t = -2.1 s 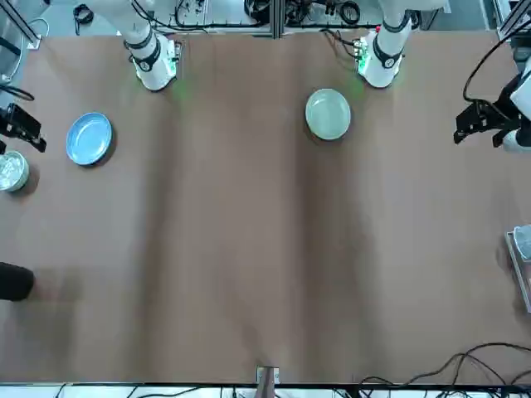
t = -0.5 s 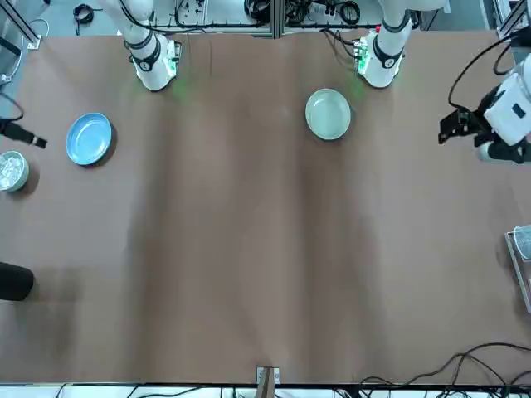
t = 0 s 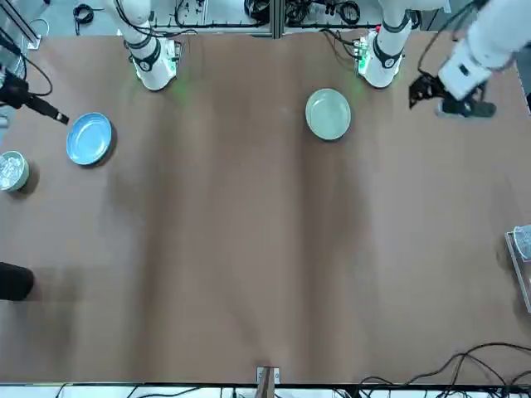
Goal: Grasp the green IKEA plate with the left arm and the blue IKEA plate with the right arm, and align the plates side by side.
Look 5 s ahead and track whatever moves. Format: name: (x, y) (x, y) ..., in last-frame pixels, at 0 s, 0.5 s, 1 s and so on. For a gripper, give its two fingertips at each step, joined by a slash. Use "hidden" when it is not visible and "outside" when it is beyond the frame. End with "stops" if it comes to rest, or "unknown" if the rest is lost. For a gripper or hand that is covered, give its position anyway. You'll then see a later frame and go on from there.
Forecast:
blue plate: (89, 138) (89, 138) (89, 138) (95, 148) (102, 158) (123, 174) (144, 185) (155, 188) (167, 190) (179, 194) (192, 195)
green plate: (328, 114) (328, 114) (328, 114) (328, 114) (328, 114) (328, 114) (327, 116) (325, 119) (318, 128) (311, 137) (306, 146)
left gripper: (67, 122)/(64, 120) (87, 128)/(84, 128) (104, 144)/(100, 144) (110, 154)/(106, 154) (117, 164)/(113, 164) (138, 179)/(134, 179) (161, 188)/(157, 189) (179, 193)/(175, 194) (191, 196)/(186, 197) (203, 197)/(199, 198) (218, 197)/(214, 198)
right gripper: (411, 107)/(441, 108) (369, 92)/(388, 94) (336, 94)/(349, 98) (324, 109)/(336, 112) (313, 124)/(323, 126) (310, 131)/(320, 134) (308, 136)/(317, 138) (308, 145)/(314, 147) (301, 155)/(306, 158) (295, 161)/(299, 163) (290, 168)/(294, 171)

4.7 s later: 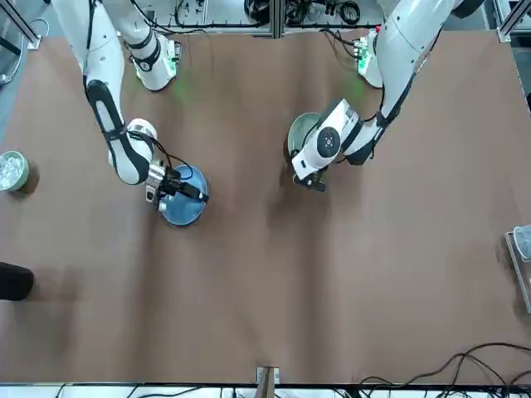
blue plate: (184, 195) (197, 196) (209, 196) stops
green plate: (309, 140) (304, 149) (296, 160) (292, 170) (287, 178) (278, 185) (271, 190) (267, 194) (264, 195) stops
left gripper: (208, 198)/(204, 199) (225, 196)/(221, 197) (241, 195)/(236, 196) (239, 200)/(234, 201) (237, 203)/(233, 204) (237, 203)/(232, 204) (235, 206)/(230, 206) (228, 216)/(221, 218) (210, 233)/(196, 240) (180, 244)/(161, 258) (152, 238)/(130, 253)
right gripper: (293, 163)/(297, 166) (288, 172)/(292, 174) (280, 182)/(285, 185) (277, 192)/(281, 194) (273, 200)/(277, 202) (265, 206)/(269, 209) (259, 212)/(263, 214) (253, 214)/(258, 216) (249, 213)/(253, 216) (245, 213)/(249, 216) (242, 212)/(247, 215)

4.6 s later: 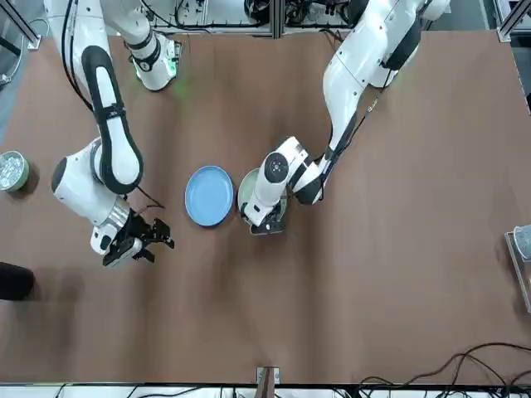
left gripper: (173, 246)/(154, 261) (147, 236)/(124, 251) (120, 225)/(95, 241) (93, 208)/(66, 223) (55, 181)/(25, 190) (37, 164)/(2, 166) stops
right gripper: (244, 213)/(248, 216) (242, 212)/(246, 214) (240, 211)/(244, 213) (239, 210)/(243, 212) (237, 208)/(243, 211) (236, 207)/(245, 210) (235, 206)/(249, 210) (233, 205)/(251, 209) (236, 206)/(255, 209) (241, 207)/(263, 210) (279, 203)/(304, 205)

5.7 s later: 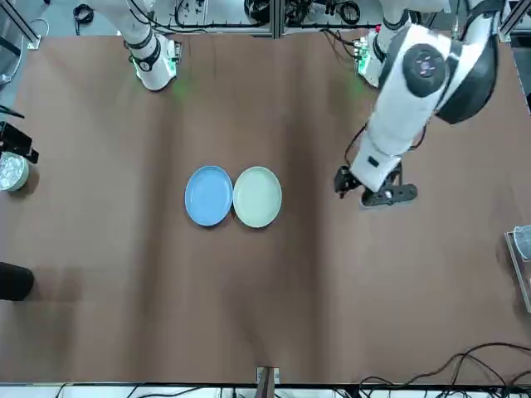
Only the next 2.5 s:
left gripper: (37, 162)/(0, 161) (38, 161)/(0, 161) (37, 161)/(0, 161) (39, 165)/(1, 165) (48, 170)/(9, 173) (54, 173)/(15, 176)
right gripper: (339, 197)/(372, 197) (377, 197)/(414, 196) (406, 175)/(444, 175) (432, 160)/(469, 162) (440, 158)/(477, 161) (438, 158)/(475, 160)

